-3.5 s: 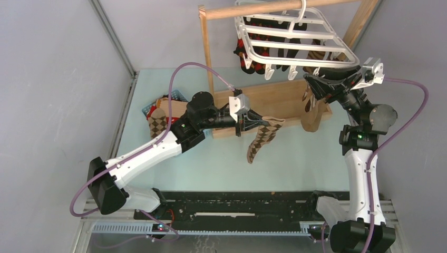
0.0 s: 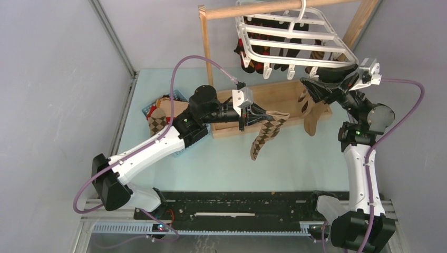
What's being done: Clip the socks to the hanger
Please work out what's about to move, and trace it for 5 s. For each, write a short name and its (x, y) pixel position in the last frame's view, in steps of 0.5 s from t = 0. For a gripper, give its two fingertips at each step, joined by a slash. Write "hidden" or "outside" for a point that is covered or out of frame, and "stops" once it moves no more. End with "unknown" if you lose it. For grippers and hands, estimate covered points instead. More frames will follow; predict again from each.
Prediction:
robot's right gripper: (303, 77)/(311, 67) (306, 75)/(314, 65) (307, 75)/(315, 66) (307, 76)/(315, 67) (308, 75)/(314, 68) (308, 74)/(311, 70) (300, 82)/(309, 69) (297, 82)/(307, 67) (305, 77)/(318, 64) (312, 85)/(325, 72) (315, 86)/(327, 72)

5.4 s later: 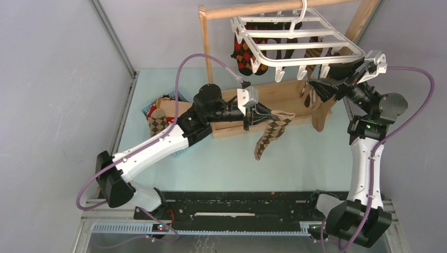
brown argyle sock: (273, 130) (276, 128) (278, 126) (281, 127) (283, 129) (285, 130) (286, 132) (287, 132) (287, 133) (281, 133) (274, 133)
robot's left gripper: (278, 116)/(278, 116) (283, 108)/(283, 108) (284, 110)/(284, 110) (285, 113)/(285, 113) (288, 114)/(288, 114) (289, 115)/(289, 115) (290, 117)/(290, 117) (291, 119)/(291, 119) (292, 119)/(292, 119) (288, 116)/(288, 116) (278, 118)/(278, 118)
robot's right gripper: (310, 78)/(322, 65) (314, 70)/(325, 59) (318, 67)/(329, 57) (321, 65)/(331, 57) (325, 64)/(329, 60) (321, 68)/(328, 61) (319, 70)/(326, 62) (320, 69)/(324, 63) (320, 69)/(323, 65) (316, 93)/(326, 80) (301, 129)/(312, 107)

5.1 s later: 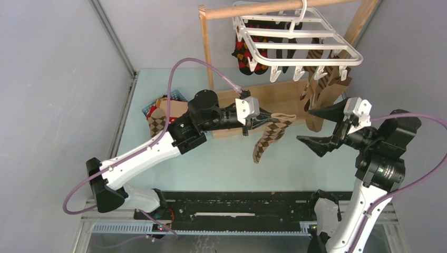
brown argyle sock: (273, 133) (280, 135) (286, 134) (291, 132) (302, 129) (314, 127) (317, 124) stops
robot's left gripper: (278, 118)/(278, 118) (282, 121)/(282, 121) (288, 118)/(288, 118) (288, 114)/(288, 114) (284, 101)/(286, 124) (292, 97)/(299, 122) (305, 70)/(320, 91) (306, 67)/(322, 85) (291, 99)/(303, 120) (297, 84)/(312, 111) (317, 75)/(333, 100)
robot's right gripper: (299, 134)/(309, 110) (292, 135)/(298, 115) (293, 126)/(297, 112) (296, 115)/(297, 113) (301, 112)/(301, 112) (317, 110)/(317, 110) (321, 106)/(321, 106) (322, 102)/(322, 102) stops

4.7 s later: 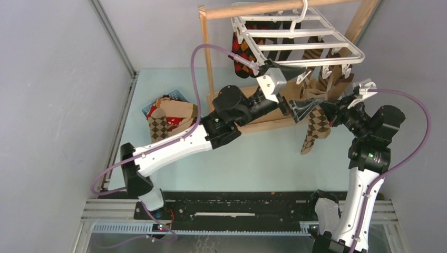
brown argyle sock: (318, 122) (317, 123) (316, 124) (313, 123) (311, 121) (309, 120) stops
robot's left gripper: (307, 70)/(324, 97) (317, 79)/(333, 103) (314, 70)/(333, 92) (311, 64)/(331, 84) (302, 65)/(321, 85) (299, 66)/(315, 85) (297, 67)/(309, 84) (290, 68)/(305, 88) (284, 70)/(299, 91) (290, 69)/(304, 90) (291, 62)/(308, 82)

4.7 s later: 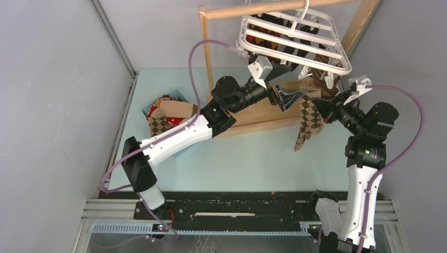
robot's left gripper: (292, 68)/(306, 88) (292, 60)/(309, 79) (295, 60)/(311, 81) (301, 64)/(315, 86) (301, 66)/(316, 85) (297, 65)/(313, 85) (302, 67)/(316, 87) (306, 63)/(319, 83) (308, 62)/(319, 81) (305, 66)/(315, 84) (305, 65)/(315, 83)

